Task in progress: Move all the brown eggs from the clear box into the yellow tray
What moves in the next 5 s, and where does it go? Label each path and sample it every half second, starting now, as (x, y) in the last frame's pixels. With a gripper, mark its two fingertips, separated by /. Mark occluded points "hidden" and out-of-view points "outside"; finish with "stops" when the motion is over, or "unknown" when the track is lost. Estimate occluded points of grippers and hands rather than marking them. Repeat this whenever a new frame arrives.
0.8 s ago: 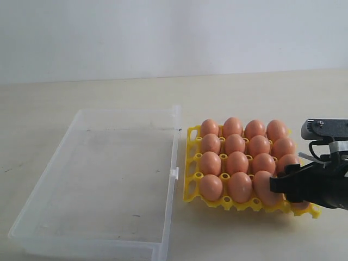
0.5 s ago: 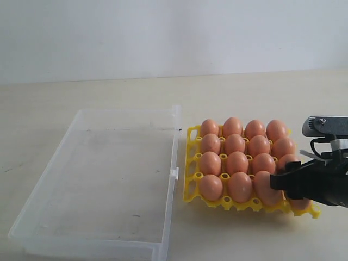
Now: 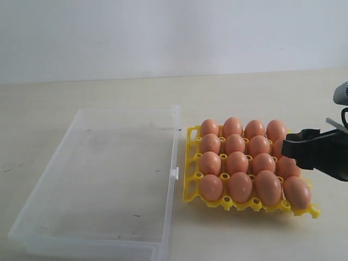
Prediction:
robot's right gripper: (287, 139)/(323, 143) (294, 128)/(323, 132) (347, 90)/(347, 90) outside outside outside outside outside outside stops

